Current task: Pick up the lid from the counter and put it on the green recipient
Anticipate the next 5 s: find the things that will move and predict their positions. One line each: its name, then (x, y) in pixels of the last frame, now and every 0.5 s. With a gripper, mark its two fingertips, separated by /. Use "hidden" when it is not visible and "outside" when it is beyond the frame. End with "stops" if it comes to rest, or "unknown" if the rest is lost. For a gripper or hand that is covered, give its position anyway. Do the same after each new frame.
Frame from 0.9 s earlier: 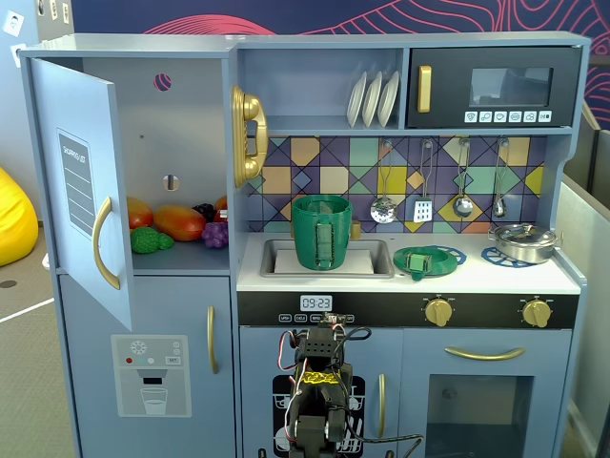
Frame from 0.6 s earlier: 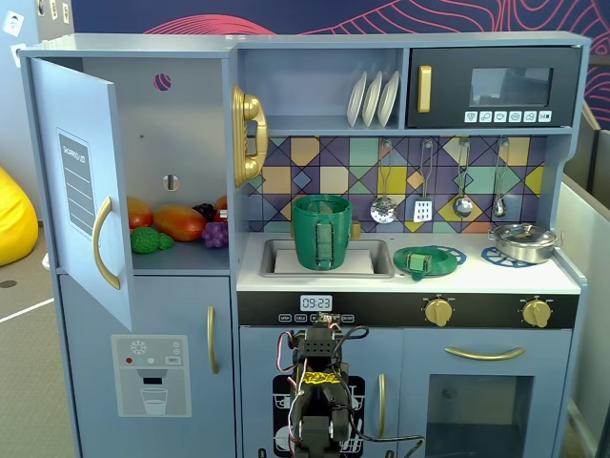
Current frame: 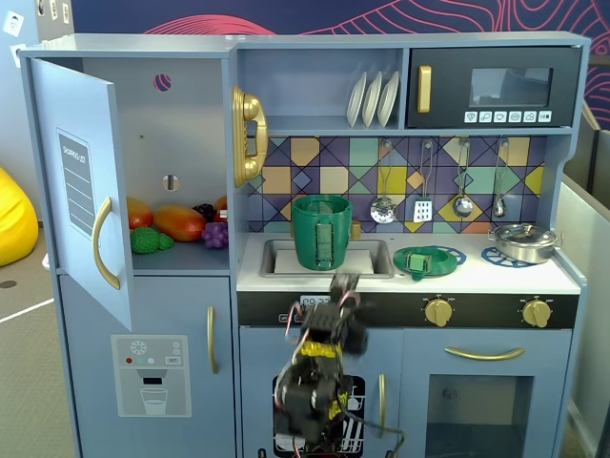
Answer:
green round lid: (425, 261) (425, 261) (425, 261) (425, 261) (425, 255) (424, 245) (396, 210) (352, 180) (323, 187) (319, 195) (320, 201)
black robot gripper: (341, 307)/(353, 310) (385, 260)/(412, 264) (400, 259)/(424, 266) (409, 259)/(426, 264) (412, 252)/(426, 256) (411, 241)/(425, 245) (386, 208)/(400, 210) (344, 179)/(360, 181) (319, 185)/(335, 186) (316, 193)/(333, 193) (316, 199)/(337, 198)

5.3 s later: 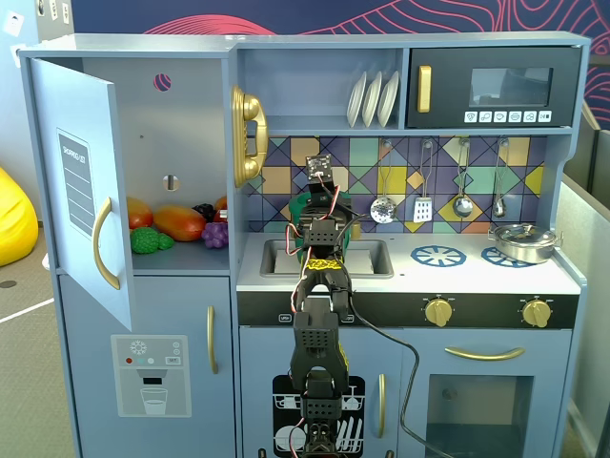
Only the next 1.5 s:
black robot gripper: (316, 203)/(339, 201) (309, 189)/(340, 191) (314, 208)/(340, 210) (319, 307)/(334, 308)

